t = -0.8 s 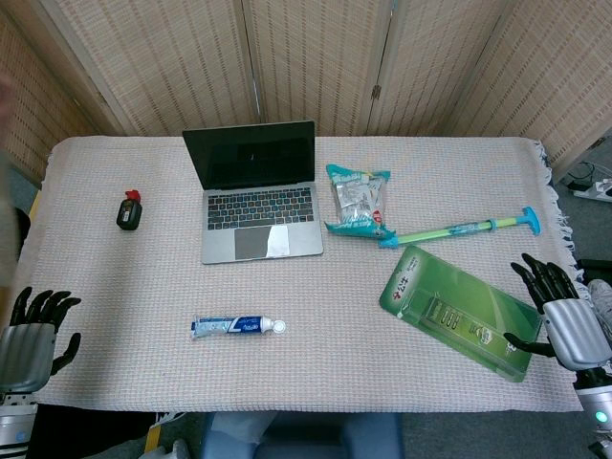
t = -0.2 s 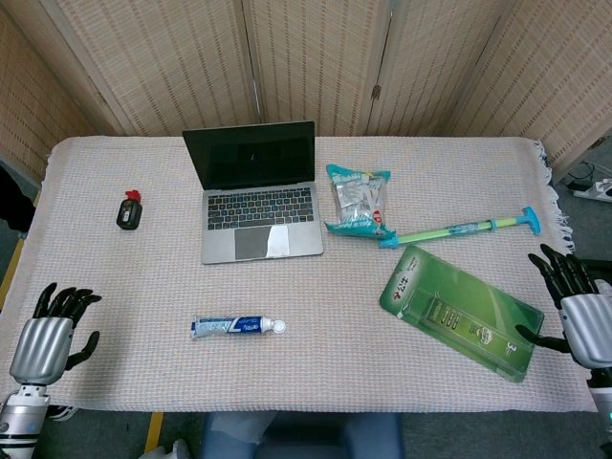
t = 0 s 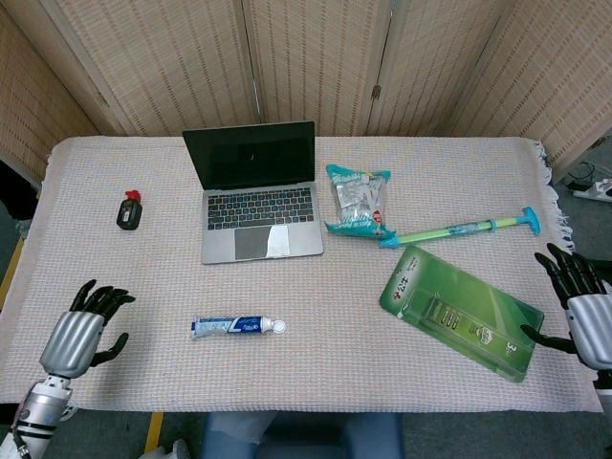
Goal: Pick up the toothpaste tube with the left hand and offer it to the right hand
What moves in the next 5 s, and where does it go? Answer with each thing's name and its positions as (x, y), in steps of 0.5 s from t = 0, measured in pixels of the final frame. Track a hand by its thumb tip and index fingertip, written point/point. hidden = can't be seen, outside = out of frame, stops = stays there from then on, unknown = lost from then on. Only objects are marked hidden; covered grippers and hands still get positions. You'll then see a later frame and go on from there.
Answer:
blue and white toothpaste tube: (236, 326) (236, 326) (236, 326) (237, 326) (236, 318) (242, 314) (278, 325) (296, 335) (294, 332) (286, 319) (289, 316)
left robot hand: (126, 334)/(135, 298) (194, 350)/(213, 310) (218, 347)/(232, 317) (228, 335)/(237, 313) (224, 328)/(231, 308) (229, 325)/(234, 306) (266, 335)/(273, 315) (284, 343)/(293, 324) (283, 341)/(292, 321) (274, 331)/(282, 310) (278, 328)/(285, 306)
right robot hand: (521, 326)/(535, 253) (522, 327)/(535, 255) (524, 327)/(538, 255) (524, 328)/(538, 256) (518, 326)/(530, 254) (496, 323)/(502, 251) (414, 318)/(397, 249) (365, 326)/(337, 259) (351, 329)/(320, 261) (345, 350)/(317, 270) (325, 363)/(296, 276)

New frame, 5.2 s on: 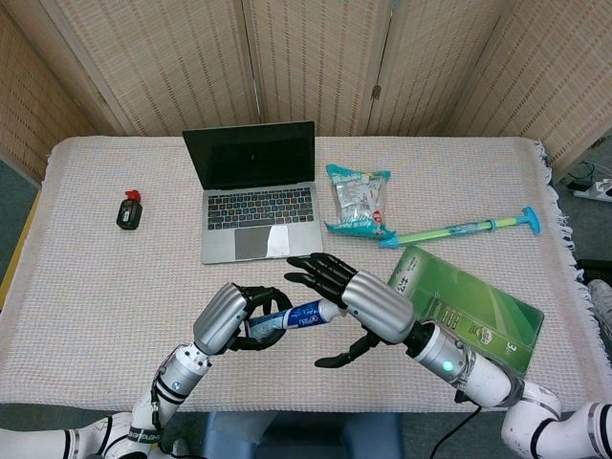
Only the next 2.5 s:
blue and white toothpaste tube: (294, 317) (292, 316) (292, 320) (279, 312) (248, 301) (223, 297)
left robot hand: (283, 330)/(290, 308) (283, 328)/(289, 306) (283, 329)/(290, 308) (269, 321)/(275, 302) (236, 311)/(242, 293) (213, 307)/(218, 289)
right robot hand: (315, 363)/(284, 276) (299, 367)/(268, 280) (293, 370)/(259, 285) (313, 359)/(286, 271) (354, 337)/(338, 248) (375, 327)/(365, 241)

